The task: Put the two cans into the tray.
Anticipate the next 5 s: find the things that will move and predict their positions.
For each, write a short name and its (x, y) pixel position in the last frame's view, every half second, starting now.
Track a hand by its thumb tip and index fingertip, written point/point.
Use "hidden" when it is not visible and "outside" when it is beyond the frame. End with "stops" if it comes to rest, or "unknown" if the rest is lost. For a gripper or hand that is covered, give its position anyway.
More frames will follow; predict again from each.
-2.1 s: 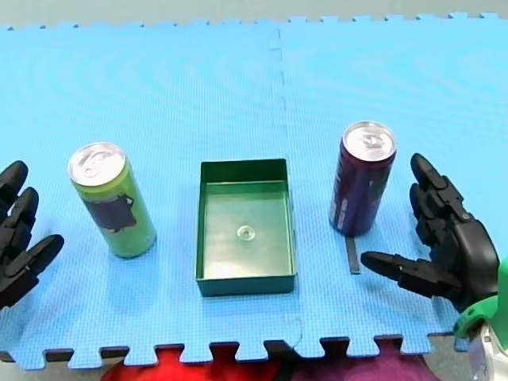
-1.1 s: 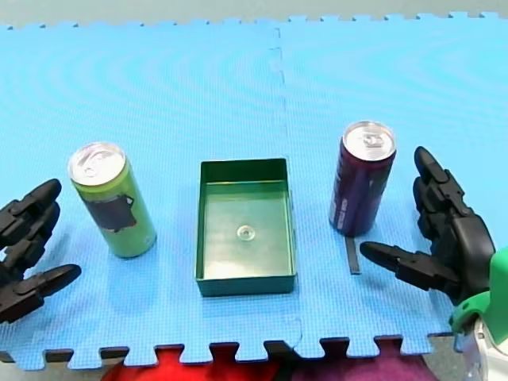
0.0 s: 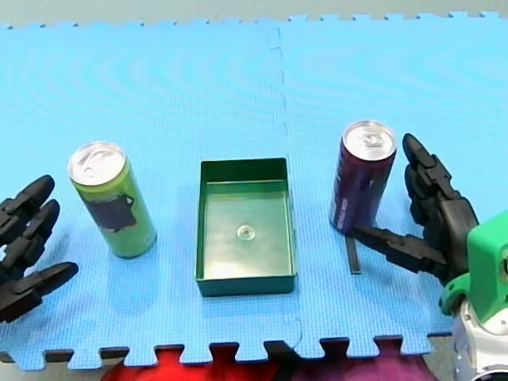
left hand: (76, 266)/(51, 177) (74, 264)/(46, 176) (70, 260)/(42, 173) (68, 251)/(39, 168) (69, 250)/(42, 168) (70, 251)/(42, 170) (68, 251)/(41, 171) (66, 252)/(39, 170) (66, 252)/(38, 171) (65, 252)/(36, 171) (63, 252)/(33, 171)
right hand: (353, 232)/(406, 135) (350, 229)/(402, 133) (349, 228)/(401, 132) (347, 227)/(399, 129) (342, 220)/(392, 121) (334, 217)/(383, 116) (327, 215)/(376, 114) (325, 211)/(376, 110) (324, 206)/(375, 104) (323, 203)/(374, 102) (321, 201)/(373, 101)

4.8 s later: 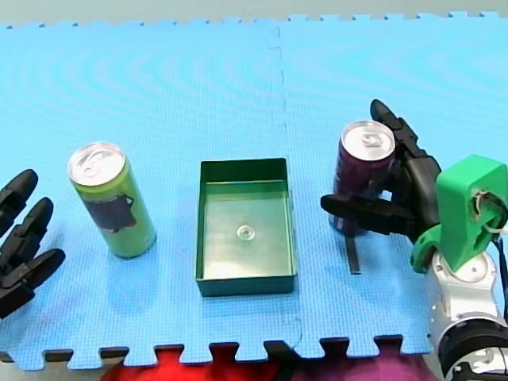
purple can: (362, 179) (362, 179) (362, 179) (362, 179) (362, 179) (356, 179) (354, 179) (353, 146) (348, 119) (339, 103) (320, 102)
right hand: (321, 201)/(373, 101) (321, 201)/(372, 102) (320, 201)/(372, 102) (320, 202)/(371, 106) (320, 202)/(367, 108) (316, 207)/(355, 127) (315, 208)/(353, 130) (309, 169)/(363, 98) (302, 141)/(362, 71) (292, 128)/(351, 52) (273, 130)/(326, 49)

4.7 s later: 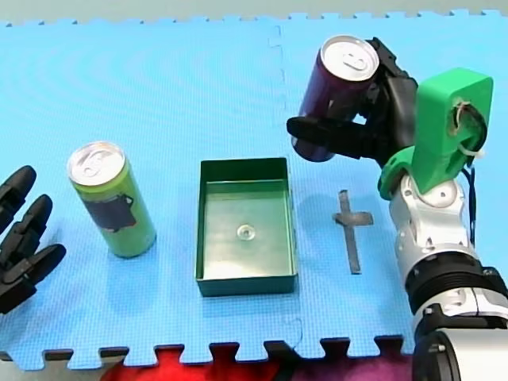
purple can: (335, 98) (313, 104) (291, 110) (269, 122) (258, 134) (260, 145) (265, 151) (268, 154) (268, 157) (268, 162) (268, 166)
left hand: (63, 247)/(32, 167) (64, 247)/(32, 168) (65, 247)/(33, 168) (66, 248)/(33, 169) (65, 248)/(31, 170) (61, 248)/(27, 168) (58, 246)/(23, 166) (55, 245)/(19, 164) (56, 246)/(20, 164) stops
right hand: (288, 125)/(346, 46) (266, 133)/(315, 50) (243, 142)/(286, 55) (221, 153)/(264, 68) (211, 163)/(252, 81) (214, 174)/(255, 93) (220, 180)/(261, 100) (223, 182)/(266, 103) (223, 185)/(265, 106) (224, 190)/(265, 110) (226, 195)/(264, 115)

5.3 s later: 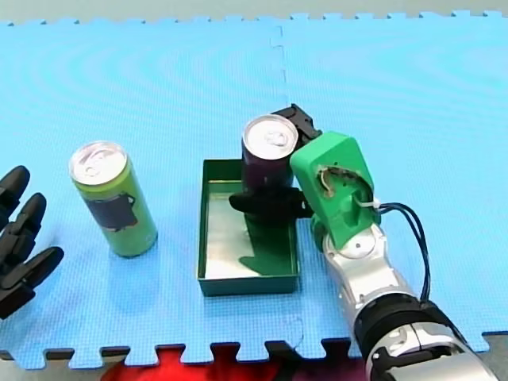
left hand: (62, 250)/(25, 167) (61, 253)/(25, 170) (60, 254)/(23, 171) (60, 255)/(24, 171) (60, 254)/(24, 170) (59, 252)/(23, 169) (55, 250)/(19, 167) (53, 249)/(16, 166) (50, 249)/(12, 165) (49, 246)/(9, 162) (65, 249)/(6, 152)
right hand: (230, 199)/(263, 119) (230, 206)/(264, 126) (229, 205)/(266, 128) (233, 199)/(276, 103) (242, 198)/(283, 96) (272, 197)/(299, 95) (279, 198)/(302, 95) (297, 204)/(317, 99) (329, 214)/(348, 107) (333, 216)/(357, 109) (330, 219)/(356, 113)

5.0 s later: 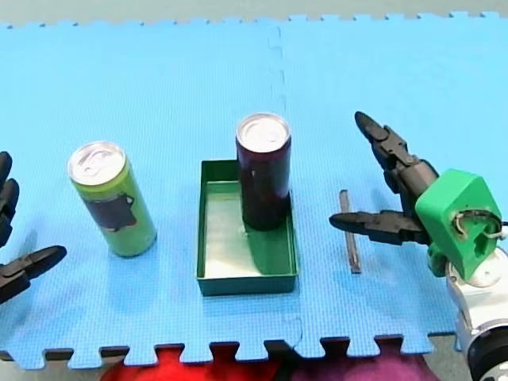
left hand: (65, 249)/(6, 152) (84, 253)/(36, 152) (96, 253)/(49, 154) (103, 246)/(57, 148) (110, 241)/(63, 143) (119, 236)/(72, 136) (126, 232)/(81, 129) (134, 229)/(95, 128) (138, 227)/(102, 125) (144, 226)/(111, 126) (152, 225)/(122, 127)
right hand: (330, 219)/(356, 113) (330, 219)/(361, 111) (330, 217)/(364, 110) (329, 215)/(363, 107) (330, 215)/(363, 106) (331, 214)/(365, 104) (332, 211)/(367, 101) (334, 209)/(370, 98) (335, 208)/(371, 96) stops

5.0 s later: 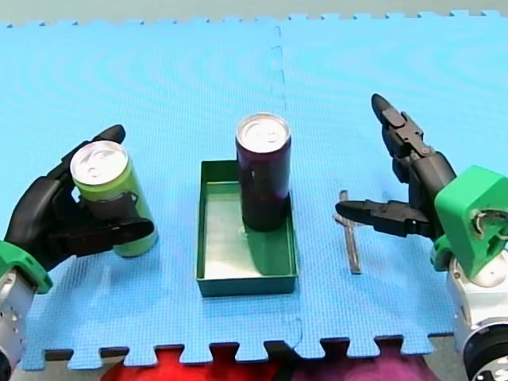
green can: (114, 198) (125, 201) (133, 205) (133, 206) (130, 198) (125, 187) (129, 183) (136, 179) (150, 167) (171, 152) (192, 145)
left hand: (152, 225)/(122, 127) (158, 230)/(136, 131) (162, 238)/(156, 165) (166, 240)/(155, 168) (167, 233)/(150, 162) (166, 223)/(144, 151) (171, 224)/(148, 148) (182, 225)/(158, 142) (197, 216)/(174, 127) (220, 207)/(198, 111) (241, 202)/(221, 102)
right hand: (337, 207)/(374, 94) (338, 206)/(378, 93) (341, 203)/(381, 90) (341, 202)/(383, 87) (341, 200)/(383, 86) (339, 201)/(381, 86) (333, 204)/(375, 88) (330, 206)/(371, 90) (329, 208)/(370, 93) (330, 209)/(371, 96) (332, 210)/(372, 98)

